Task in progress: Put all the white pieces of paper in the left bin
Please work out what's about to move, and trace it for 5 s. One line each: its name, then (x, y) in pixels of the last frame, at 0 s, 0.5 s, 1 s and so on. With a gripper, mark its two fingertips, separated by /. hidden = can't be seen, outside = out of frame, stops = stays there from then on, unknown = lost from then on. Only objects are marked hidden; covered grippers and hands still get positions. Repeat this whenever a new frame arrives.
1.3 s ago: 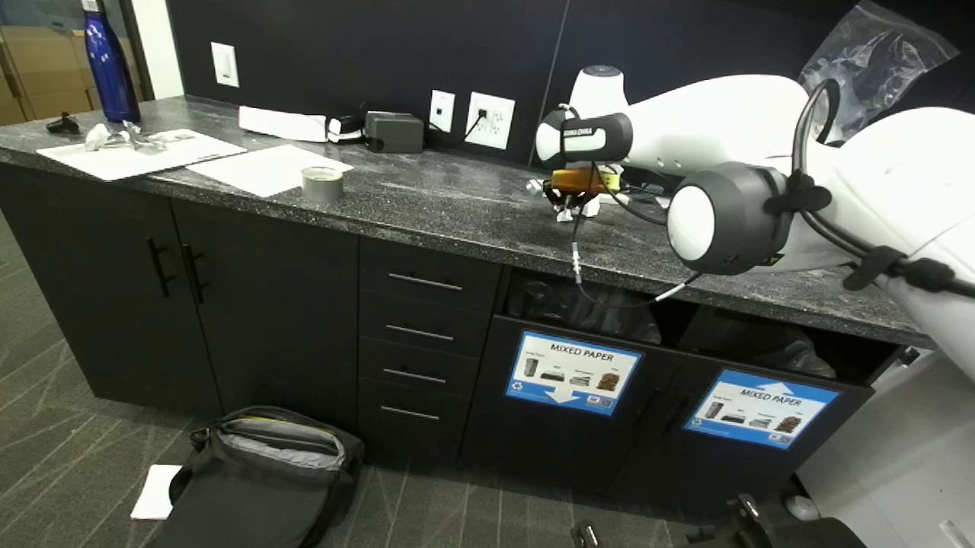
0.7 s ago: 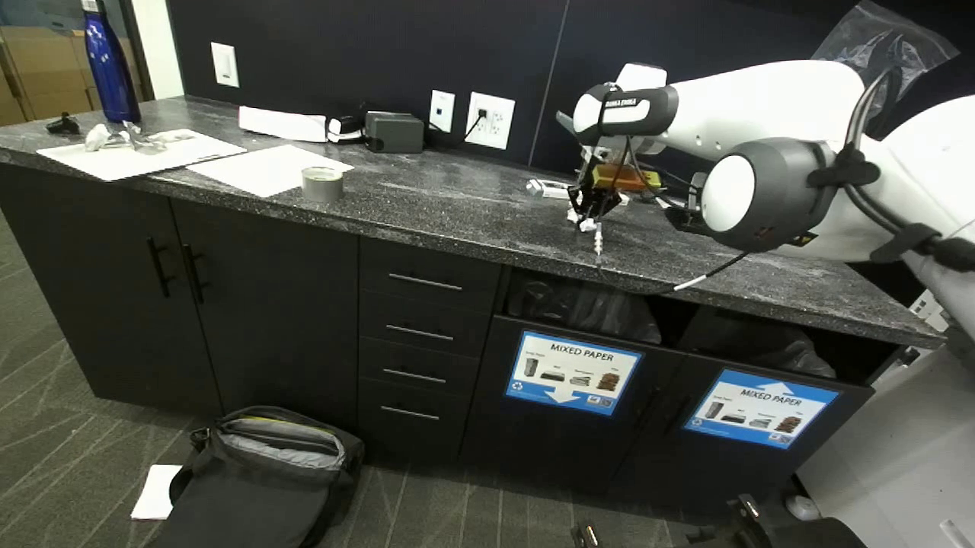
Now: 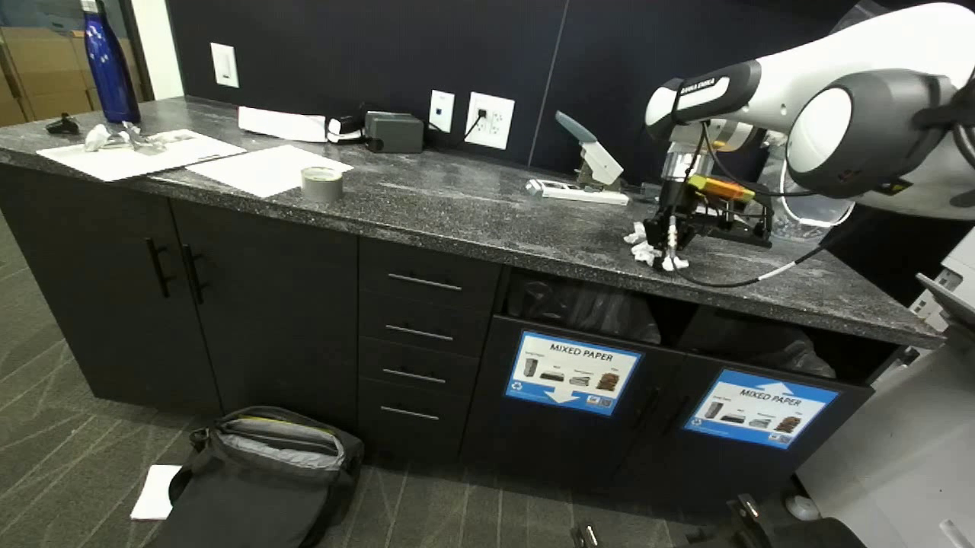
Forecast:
crumpled white paper: (654, 250) (676, 269) (670, 280) (660, 308) (650, 336) (627, 333) (599, 321) (599, 318) (598, 313) (592, 309) (590, 304)
gripper: (665, 269)/(661, 269) (695, 294)/(692, 294) (681, 303)/(678, 304) (671, 320)/(667, 321) (669, 367)/(665, 368) (629, 357)/(625, 358) (590, 334)/(585, 335) (582, 342)/(577, 342) (579, 326)/(575, 326) (579, 319)/(575, 320) (581, 312)/(575, 312)

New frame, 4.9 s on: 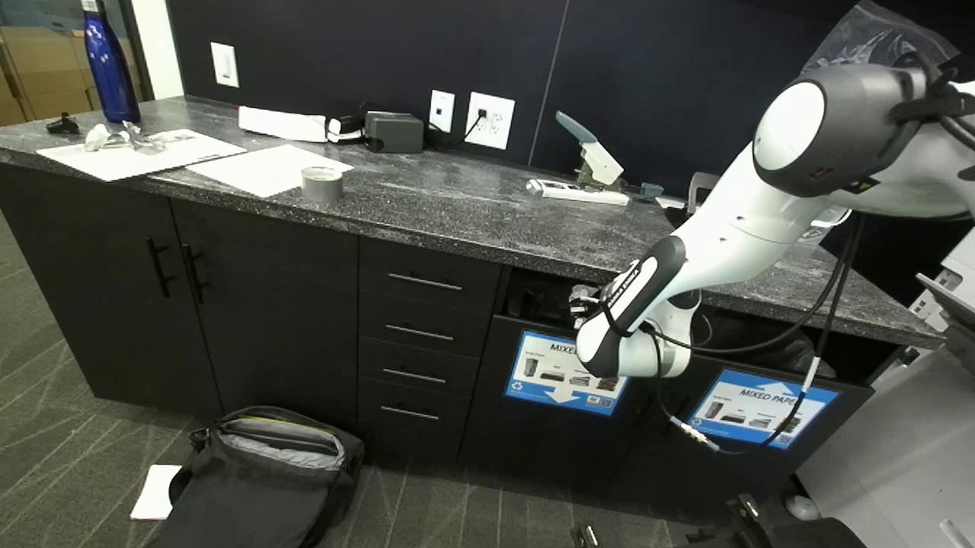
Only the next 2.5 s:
gripper: (579, 314)/(575, 314) (589, 315)/(569, 317) (610, 327)/(577, 332) (653, 329)/(618, 335) (731, 314)/(700, 316) (822, 247)/(785, 239)

